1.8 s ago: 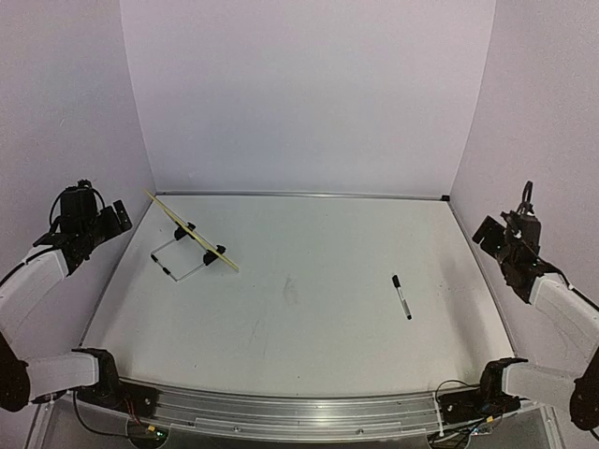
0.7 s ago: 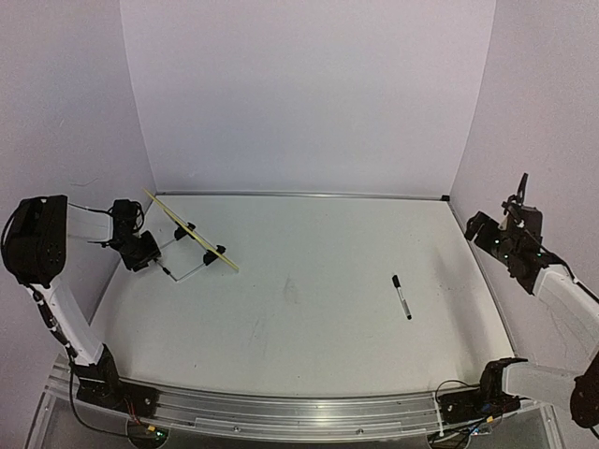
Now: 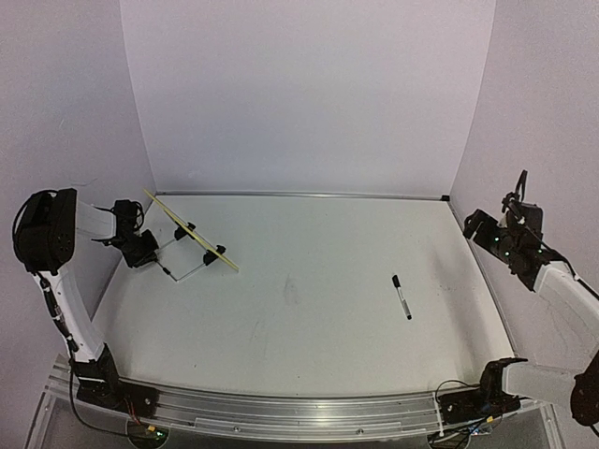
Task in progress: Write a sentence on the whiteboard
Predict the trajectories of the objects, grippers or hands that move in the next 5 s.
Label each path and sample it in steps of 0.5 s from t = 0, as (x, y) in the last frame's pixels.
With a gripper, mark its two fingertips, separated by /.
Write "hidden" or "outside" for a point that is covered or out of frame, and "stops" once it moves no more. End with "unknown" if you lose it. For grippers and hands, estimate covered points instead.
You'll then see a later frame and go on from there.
yellow-framed whiteboard on stand: (191, 236) (193, 239) (203, 249) (228, 268) (244, 278) (245, 280) (245, 281) (246, 279) (251, 269) (284, 249) (300, 240)
left gripper: (155, 258)/(154, 253) (161, 258)/(160, 253) (175, 258)/(174, 253) (208, 257)/(208, 253) (230, 251)/(231, 247) (222, 240)/(222, 236) (214, 230)/(213, 224) (208, 220)/(206, 215) (206, 214)/(204, 209) (207, 211)/(206, 207) (227, 232)/(226, 227)
right gripper: (464, 234)/(468, 218) (459, 235)/(458, 220) (446, 234)/(443, 223) (405, 243)/(404, 238) (354, 272)/(354, 268) (336, 282)/(335, 277) (317, 293)/(316, 285) (305, 299)/(303, 291) (308, 296)/(304, 288) (331, 287)/(327, 277) (345, 283)/(341, 271)

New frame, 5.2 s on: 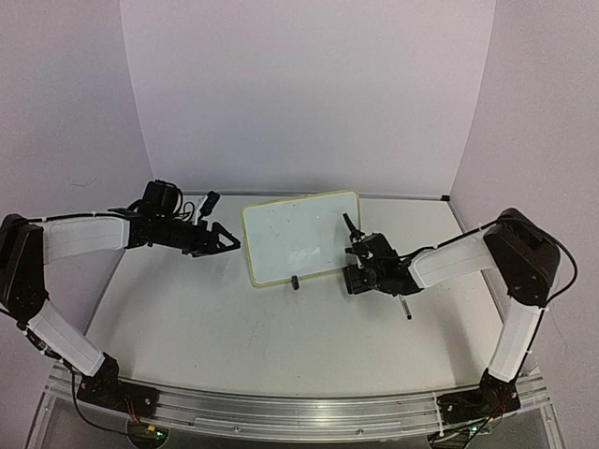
white marker pen: (402, 298) (402, 298) (402, 298) (402, 298) (402, 298) (402, 298) (402, 298) (401, 298) (373, 285) (335, 276) (310, 274)
black marker cap: hidden (396, 281) (396, 281) (396, 281) (396, 281) (396, 281) (396, 281) (395, 281) (362, 265) (320, 253) (294, 250)
left gripper: (241, 247)/(240, 242) (253, 253)/(253, 248) (256, 246)/(255, 240) (266, 244)/(265, 240) (274, 245)/(273, 240) (259, 234)/(258, 228) (249, 224)/(248, 219) (248, 224)/(247, 219) (260, 227)/(259, 222) (284, 237)/(284, 231) (300, 243)/(301, 235)
right gripper: (349, 283)/(344, 269) (375, 276)/(374, 254) (388, 272)/(388, 251) (391, 274)/(391, 253) (398, 279)/(397, 265) (399, 289)/(401, 280) (398, 305)/(405, 298) (399, 307)/(405, 303) (373, 296)/(377, 291) (336, 287)/(340, 282) (312, 283)/(314, 278)

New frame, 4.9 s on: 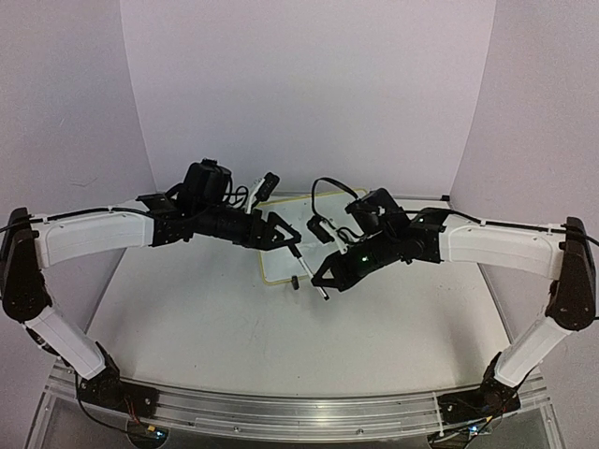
white marker pen: (310, 274) (310, 272) (312, 267) (315, 234) (312, 212) (306, 199) (305, 197) (305, 198) (306, 203) (309, 204) (313, 203)
black marker cap: (294, 250) (294, 248) (298, 242) (293, 212) (287, 194) (280, 184) (280, 183) (281, 184) (282, 189) (286, 190) (290, 189)
left gripper: (299, 242)/(300, 235) (304, 245)/(304, 238) (305, 242)/(306, 236) (298, 212)/(299, 205) (290, 194)/(292, 186) (283, 183)/(284, 175) (283, 182)/(284, 175) (285, 183)/(286, 177) (286, 187)/(287, 180) (289, 188)/(290, 181) (294, 187)/(295, 180)
right gripper: (312, 283)/(314, 278) (312, 281)/(315, 277) (313, 277)/(317, 272) (316, 244)/(318, 239) (313, 220)/(315, 214) (308, 203)/(309, 194) stops

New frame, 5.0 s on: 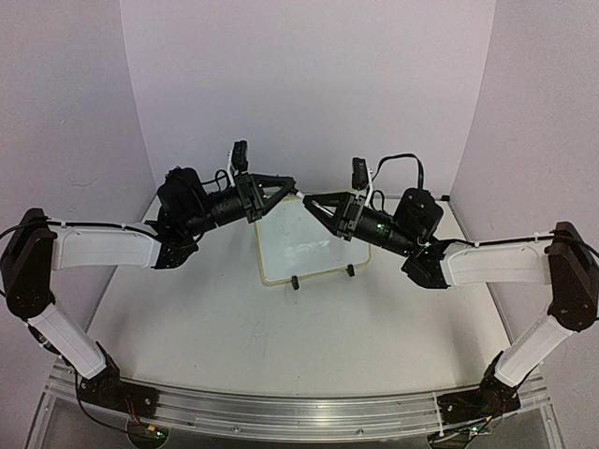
white marker pen: (314, 203) (314, 203) (318, 215) (341, 214) (360, 223) (364, 232) (360, 234) (356, 232) (352, 230) (343, 231) (337, 232)
black marker cap: (290, 189) (290, 189) (294, 199) (240, 195) (213, 250) (216, 301) (232, 308) (245, 304) stops
left gripper: (294, 187)/(295, 180) (294, 187)/(295, 180) (297, 197)/(298, 191) (244, 195)/(245, 187) (216, 251)/(219, 244) (219, 303)/(223, 296) (229, 310)/(232, 303) (239, 281)/(240, 275) (252, 241)/(252, 235) (258, 232)/(259, 227) (260, 236)/(261, 230)
right gripper: (303, 202)/(305, 195) (304, 203)/(306, 196) (308, 215)/(310, 209) (335, 216)/(336, 211) (354, 227)/(356, 221) (359, 235)/(360, 230) (355, 236)/(356, 231) (351, 235)/(352, 230) (347, 234)/(349, 228) (339, 235)/(341, 229) (333, 234)/(334, 229)

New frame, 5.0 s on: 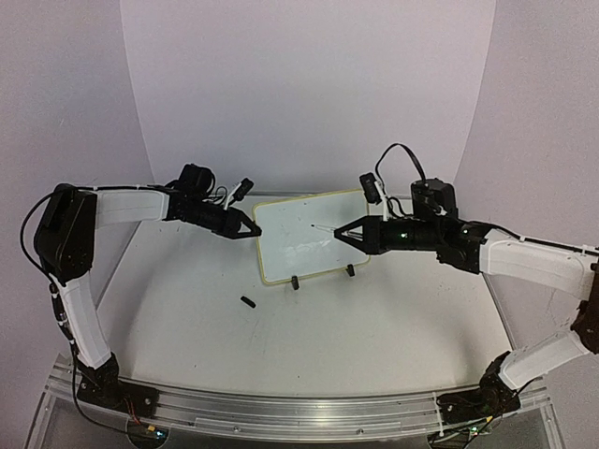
white marker pen: (338, 232) (325, 226) (309, 228) (296, 227) (289, 225) (285, 224) (282, 225) (281, 223) (283, 233) stops
right gripper: (334, 235)/(335, 229) (320, 230)/(321, 224) (304, 232)/(305, 226) (289, 230)/(291, 225) (282, 228)/(284, 223) (278, 227)/(280, 222) (275, 228)/(277, 223) (274, 226)/(275, 221) (276, 237)/(277, 232) stops

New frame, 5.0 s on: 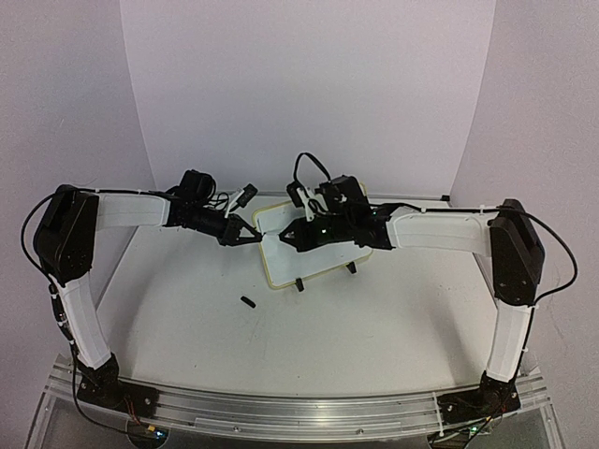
white marker pen: (285, 235) (286, 229) (287, 231) (289, 235) (289, 227) (297, 213) (309, 206) (318, 221) (313, 226) (304, 220) (298, 228)
right gripper: (279, 239)/(280, 233) (278, 232)/(280, 227) (279, 234)/(281, 229) (281, 238)/(283, 233) (282, 230)/(283, 225) (291, 216)/(292, 211) (302, 210)/(304, 204) (312, 224)/(313, 218) (306, 228)/(308, 222) (297, 223)/(298, 217) (292, 230)/(293, 224)

